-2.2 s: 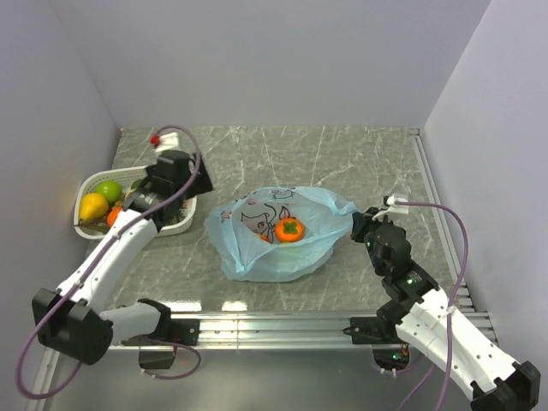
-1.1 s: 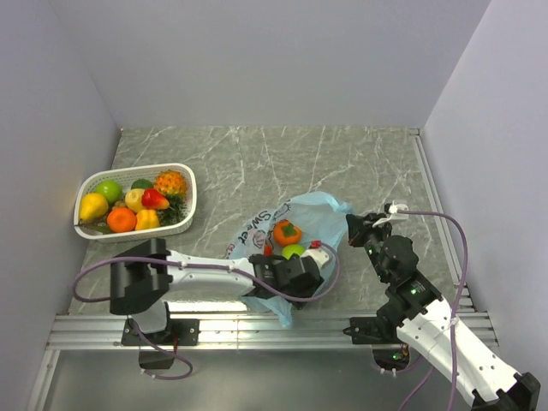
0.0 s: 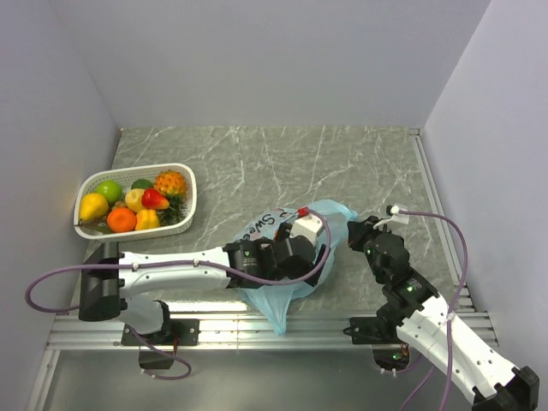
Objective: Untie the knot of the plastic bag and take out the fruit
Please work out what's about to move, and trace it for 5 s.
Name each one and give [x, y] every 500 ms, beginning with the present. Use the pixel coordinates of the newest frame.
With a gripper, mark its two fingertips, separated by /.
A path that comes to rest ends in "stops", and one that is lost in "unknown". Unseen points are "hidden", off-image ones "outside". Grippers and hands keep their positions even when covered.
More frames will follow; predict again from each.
green apple: hidden [292, 261] [290, 259] [280, 240] [247, 187] hidden [113, 194] [114, 194] hidden [115, 193] [115, 193]
robot's left gripper: [295, 251]/[321, 266] [278, 245]/[305, 251] [278, 255]/[305, 261] [282, 237]/[309, 243] [214, 178]/[241, 173] [108, 184]/[130, 165] [90, 204]/[105, 183] [95, 203]/[112, 179] [160, 162]/[188, 146] [266, 224]/[295, 232] [280, 241]/[305, 252]

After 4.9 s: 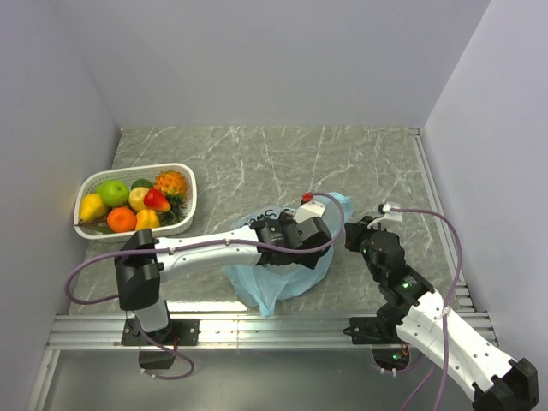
red apple: hidden [260, 250] [259, 250] hidden hidden [229, 191] [171, 185] [142, 182] hidden hidden hidden
robot's left gripper: [285, 243]/[310, 254] [256, 236]/[284, 243] [246, 242]/[270, 248] [263, 238]/[288, 246] [271, 215]/[297, 222] [218, 173]/[245, 170] [156, 183]/[180, 171] [118, 183]/[140, 166] [100, 181]/[120, 161] [76, 211]/[87, 186] [81, 219]/[92, 191]
robot's right gripper: [346, 223]/[346, 223] [347, 223]/[347, 223] [346, 223]/[346, 223] [346, 224]/[346, 224] [343, 224]/[353, 226] [334, 217]/[350, 221] [335, 220]/[335, 220] [350, 218]/[350, 218] stops

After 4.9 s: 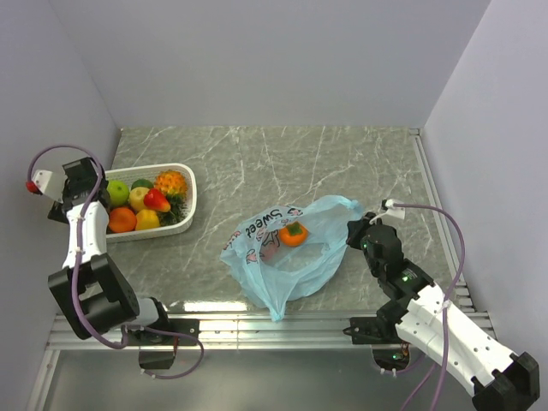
robot's left gripper: [81, 219]/[92, 191] [83, 218]/[94, 189] [85, 217]/[95, 187] [125, 179]/[148, 156] [261, 207]/[289, 219] [292, 235]/[314, 249] [283, 221]/[312, 227] [269, 234]/[297, 234] [272, 229]/[296, 222] [266, 237]/[287, 229] [277, 237]/[292, 230]

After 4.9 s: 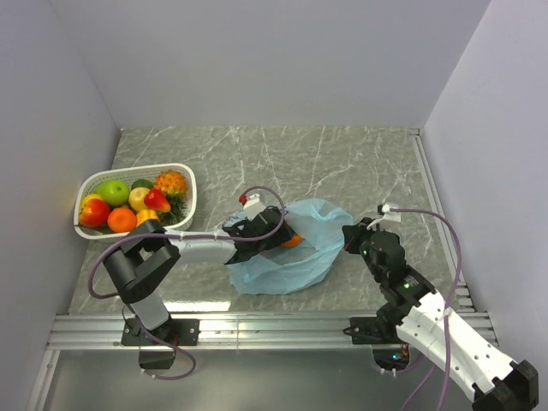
light blue plastic bag: [287, 247] [287, 245] [288, 248] [280, 231] [280, 227] stops
orange persimmon with green leaves: [289, 235] [292, 234] [295, 237] [272, 202] [259, 190] [198, 181] [144, 172] [143, 174] stops
robot's left gripper: [274, 238]/[291, 231] [277, 236]/[289, 231] [279, 236]/[293, 238] [268, 205]/[282, 207] [250, 188]/[262, 189] [164, 177]/[176, 168] [130, 179]/[142, 168] [130, 182]/[141, 172] [127, 185]/[149, 167] [132, 161]/[157, 141] [261, 189]/[279, 189]
robot's right gripper: [344, 226]/[344, 226] [344, 226]/[344, 226] [345, 227]/[345, 227] [346, 226]/[346, 226] [346, 225]/[346, 225] [350, 214]/[350, 214] [350, 203]/[350, 203] stops

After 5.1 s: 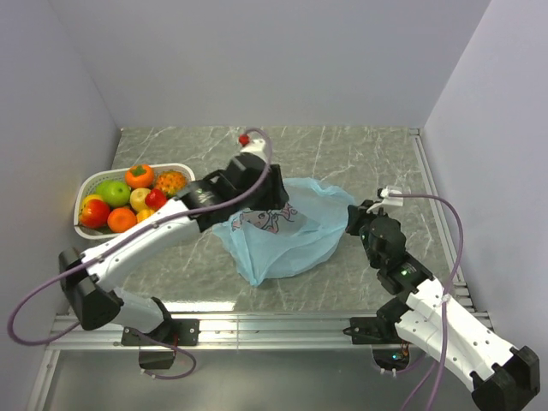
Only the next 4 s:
light blue plastic bag: [283, 229] [290, 230] [291, 246] [292, 246] [303, 231] [325, 205] [377, 189] stops
robot's left gripper: [270, 197]/[287, 197] [259, 237]/[270, 237] [241, 263]/[257, 262] [251, 266]/[267, 269] [260, 232]/[276, 233] [255, 182]/[283, 181] [161, 199]/[192, 188] [114, 217]/[145, 201] [90, 239]/[111, 220]
robot's right gripper: [350, 205]/[350, 205] [357, 207]/[357, 207] [356, 216]/[356, 216] [348, 218]/[348, 218] [360, 212]/[360, 212] [391, 191]/[391, 191] [427, 181]/[438, 202] [432, 195]/[450, 213] [407, 216]/[429, 229]

